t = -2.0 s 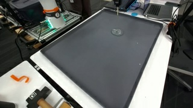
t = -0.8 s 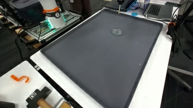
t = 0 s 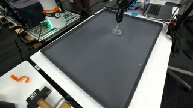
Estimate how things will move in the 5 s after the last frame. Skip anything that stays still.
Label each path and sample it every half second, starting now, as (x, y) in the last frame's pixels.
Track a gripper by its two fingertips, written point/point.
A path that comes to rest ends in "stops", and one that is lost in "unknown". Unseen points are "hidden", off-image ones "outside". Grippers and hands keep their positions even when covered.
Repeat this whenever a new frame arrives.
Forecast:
thin wooden stick: (117, 25) (117, 28) (117, 29) (117, 29) (118, 28) (119, 26) (120, 23) (120, 22) (122, 17) (123, 12) (124, 13)
gripper: (118, 23)/(119, 22) (118, 26)/(118, 25) (118, 27)/(118, 26) (118, 27)/(118, 26) (118, 26)/(118, 26) (120, 23)/(120, 22) (121, 18)/(121, 17) (121, 18)/(121, 17) (124, 13)/(124, 12) (125, 6)/(125, 6) (127, 7)/(127, 7)

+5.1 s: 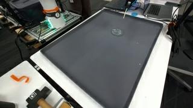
thin wooden stick: (125, 13) (127, 18) (127, 20) (128, 23) (129, 24) stops
gripper: (128, 8)/(127, 8) (129, 13)/(129, 14) (130, 17)/(130, 17) (131, 19)/(131, 19) (132, 19)/(131, 20) (131, 20)/(131, 21) (131, 20)/(131, 21) (133, 20)/(132, 20) (132, 20)/(132, 20) (133, 21)/(133, 20) (133, 22)/(133, 21)

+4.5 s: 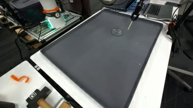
thin wooden stick: (130, 25) (129, 25) (128, 26) (126, 26) (124, 25) (123, 23) (122, 22) (121, 21) (120, 21) stops
gripper: (133, 21)/(133, 20) (133, 22)/(134, 21) (130, 23)/(131, 22) (127, 23)/(128, 22) (124, 23)/(125, 21) (122, 21)/(123, 19) (121, 19)/(122, 18) (120, 19)/(121, 18) (119, 19)/(120, 18) stops

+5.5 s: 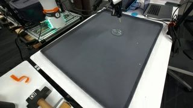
thin wooden stick: (120, 20) (119, 20) (118, 18) (118, 13) (120, 7) (122, 5) (122, 5) (123, 9) (124, 19) (123, 25) (122, 27)
gripper: (119, 17)/(119, 16) (118, 18)/(118, 16) (118, 15)/(118, 14) (119, 8)/(120, 8) (122, 2)/(122, 1) outside outside (124, 5)/(125, 4) (125, 16)/(125, 15) (125, 21)/(125, 21) (124, 24)/(125, 23)

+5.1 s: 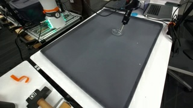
thin wooden stick: (122, 28) (122, 29) (122, 29) (122, 29) (122, 28) (123, 25) (124, 19) (124, 15) (123, 12) (124, 12) (124, 13)
gripper: (124, 25)/(124, 24) (124, 26)/(124, 25) (123, 27)/(123, 26) (123, 27)/(124, 26) (123, 26)/(124, 26) (125, 23)/(126, 22) (126, 16)/(127, 15) (125, 9)/(126, 9) (126, 7)/(126, 7) (126, 8)/(127, 8) (127, 8)/(127, 8)

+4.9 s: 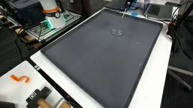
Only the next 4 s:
thin wooden stick: (124, 13) (125, 15) (125, 18) (126, 19) (126, 19) (127, 20) (128, 21) stops
gripper: (127, 8)/(127, 8) (128, 10)/(128, 10) (128, 13)/(128, 13) (128, 15)/(128, 15) (129, 15)/(129, 15) (129, 16)/(129, 16) (131, 16)/(131, 16) (132, 16)/(132, 16) (131, 15)/(131, 15)

